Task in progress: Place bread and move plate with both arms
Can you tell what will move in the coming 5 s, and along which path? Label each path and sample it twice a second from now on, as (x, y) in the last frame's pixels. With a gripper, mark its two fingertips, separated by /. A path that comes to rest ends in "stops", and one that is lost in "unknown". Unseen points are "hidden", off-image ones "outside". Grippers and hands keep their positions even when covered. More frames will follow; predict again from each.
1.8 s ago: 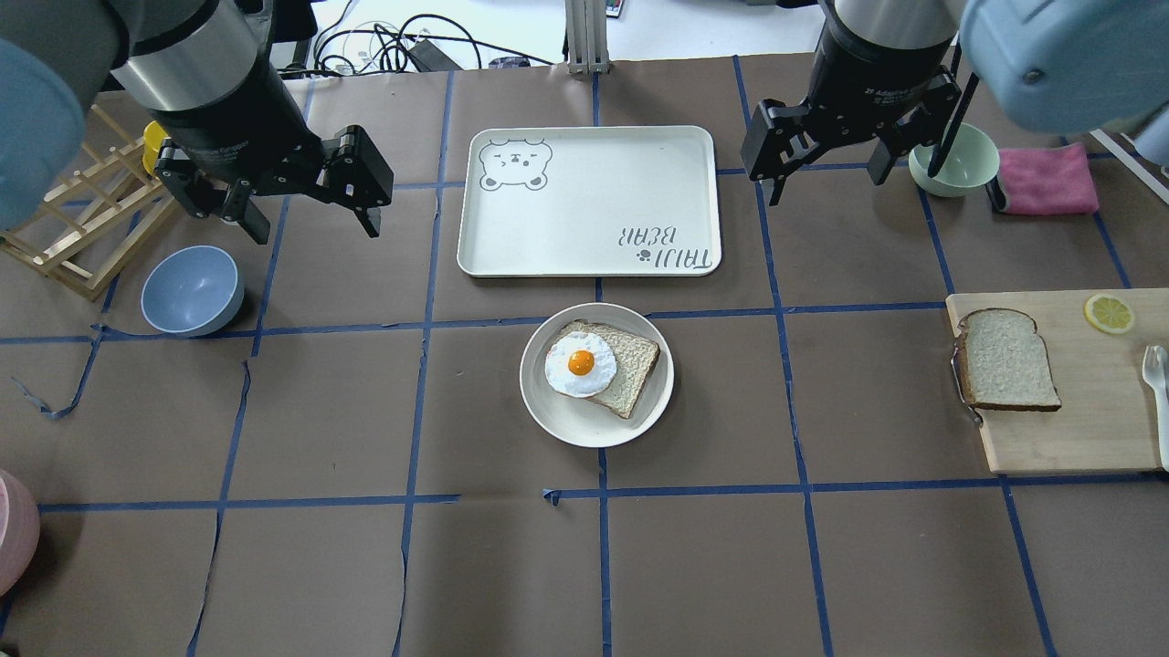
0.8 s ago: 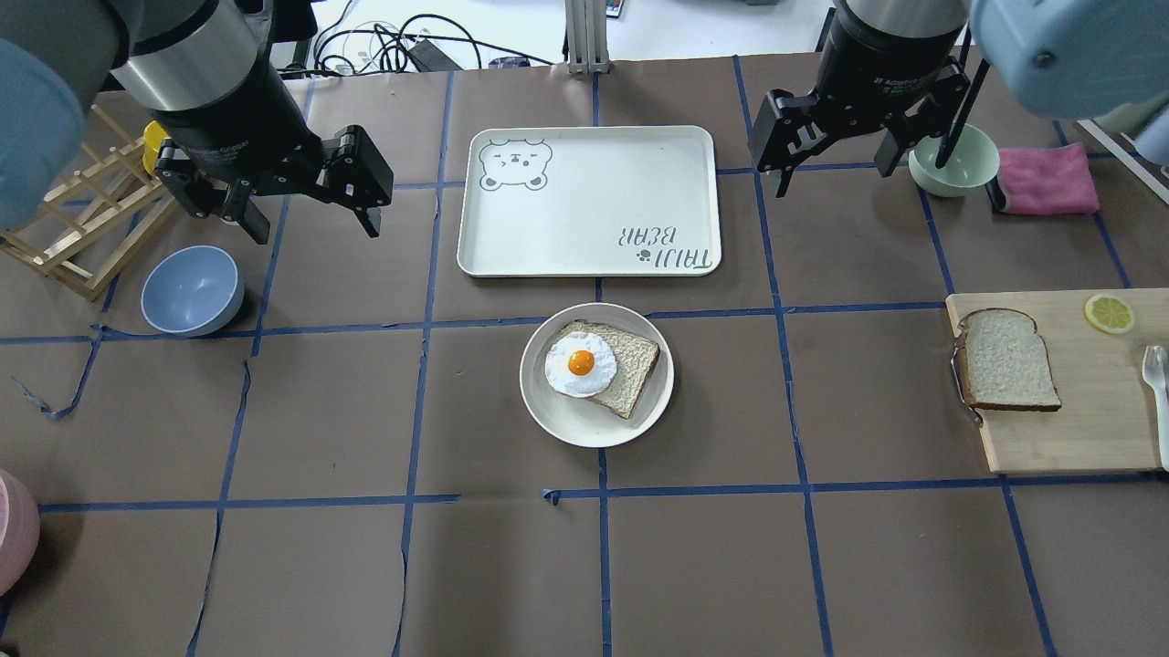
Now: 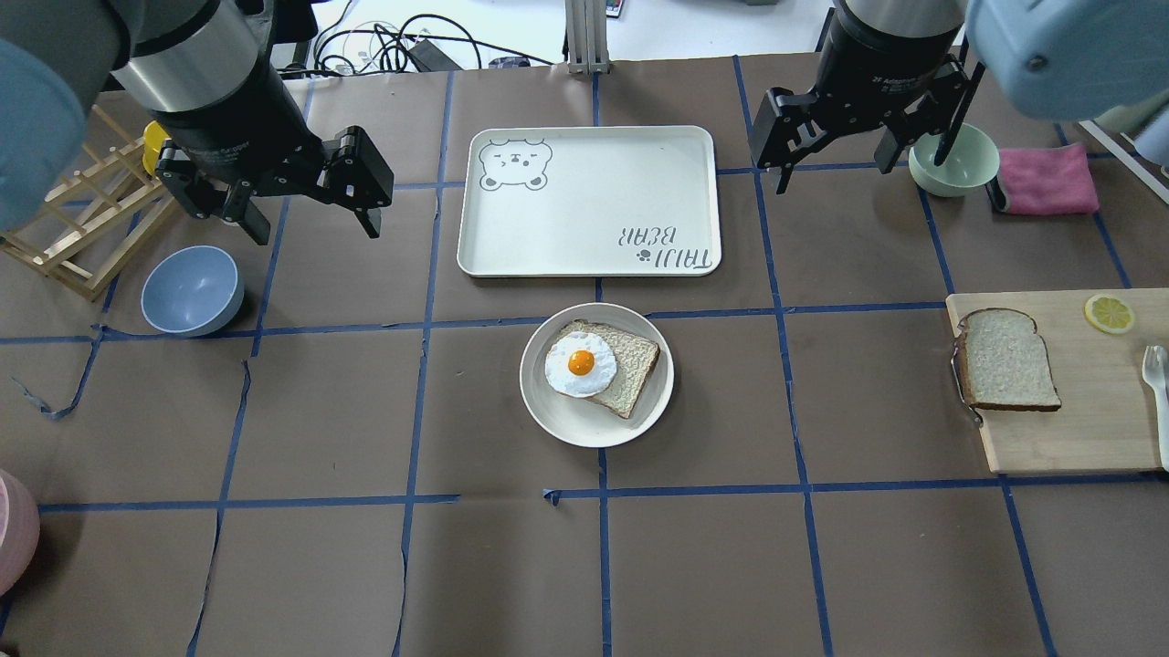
robot's left gripper: (271, 237)/(372, 229) (271, 237)/(372, 229) (270, 235)/(372, 227) (273, 231)/(374, 223) (336, 251)/(425, 237) (313, 238)/(406, 227) (302, 214)/(397, 204) (296, 208)/(392, 198) stops
robot's right gripper: (780, 184)/(877, 166) (790, 183)/(887, 166) (800, 193)/(897, 178) (886, 272)/(978, 258) (927, 338)/(1010, 332) (925, 353)/(1004, 348) (934, 361)/(1000, 355) (946, 368)/(1007, 364) (957, 372)/(1004, 370) (970, 373)/(990, 373) (975, 371)/(984, 371)

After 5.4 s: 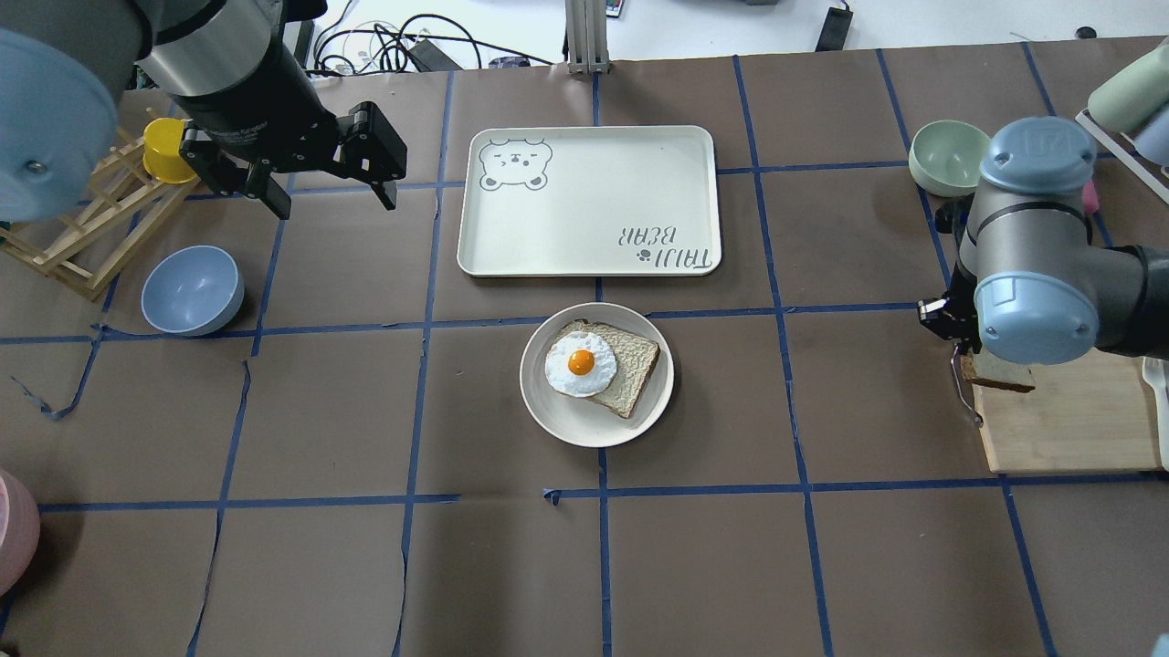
white bread slice with dark crust: (1001, 345) (884, 319) (727, 307) hidden hidden hidden hidden (601, 345) stops
robot's left gripper: (292, 212)/(388, 202) (291, 212)/(388, 202) (291, 212)/(388, 202) (291, 212)/(388, 202) (291, 212)/(388, 202) (291, 212)/(388, 201) (286, 210)/(383, 199) (289, 238)/(383, 224) (371, 323)/(447, 305) (452, 398)/(513, 378) (489, 410)/(535, 392)
robot's right gripper: (963, 346)/(970, 346) (876, 301)/(880, 301) (692, 306)/(696, 306) (578, 327)/(582, 328) (568, 341)/(573, 341) (571, 346)/(575, 347) (576, 349)/(582, 350) (571, 304)/(619, 315) (635, 224)/(719, 233) (750, 156)/(846, 140) (778, 180)/(874, 161)

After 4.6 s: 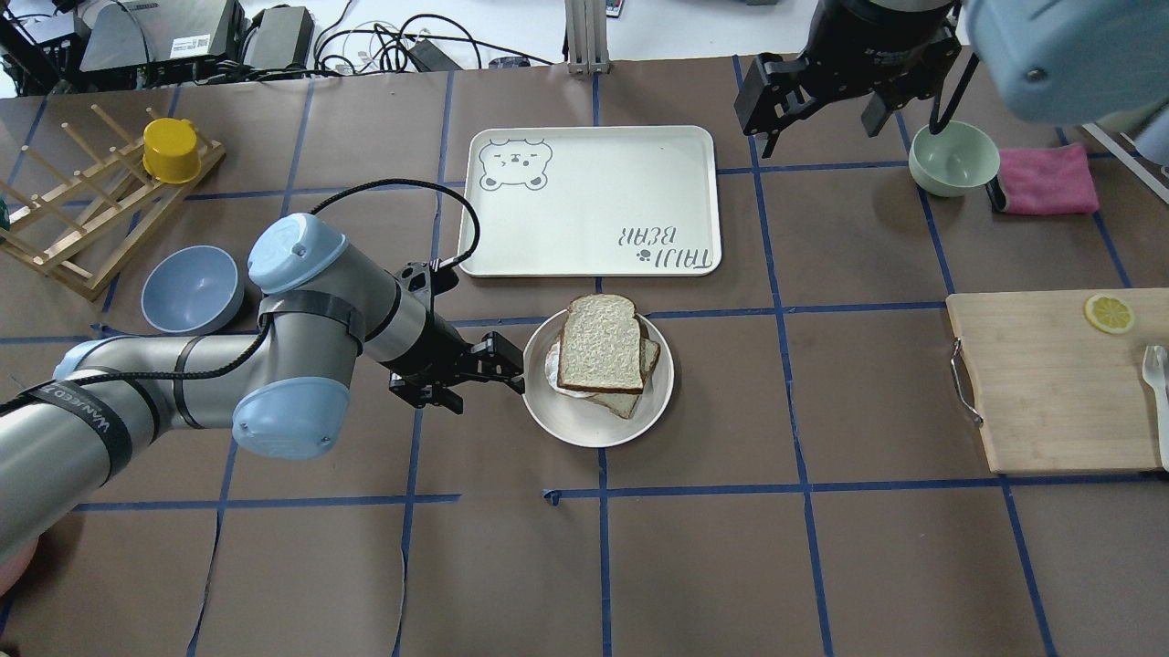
white bread slice with dark crust: (601, 345) (601, 345) (601, 344) (599, 324) (589, 277) (575, 203) (578, 182) stops
round cream plate: (597, 374) (597, 374) (597, 373) (597, 356) (590, 309) (578, 231) (581, 207) (583, 192) stops
fried egg: (581, 363) (581, 363) (581, 362) (579, 345) (570, 299) (558, 224) (563, 199) (566, 185) stops
pale bread slice: (608, 369) (608, 369) (608, 368) (608, 349) (601, 301) (589, 224) (590, 200) (591, 186) stops
robot's left gripper: (461, 405)/(520, 385) (497, 409)/(537, 393) (514, 403)/(538, 393) (529, 392)/(531, 391) (524, 342)/(526, 340) (510, 251)/(512, 249) (519, 213)/(521, 212) (518, 220)/(526, 215) (490, 218)/(528, 196) (452, 225)/(512, 194) (388, 288)/(466, 263)
robot's right gripper: (763, 150)/(861, 131) (780, 189)/(875, 170) (806, 189)/(902, 175) stops

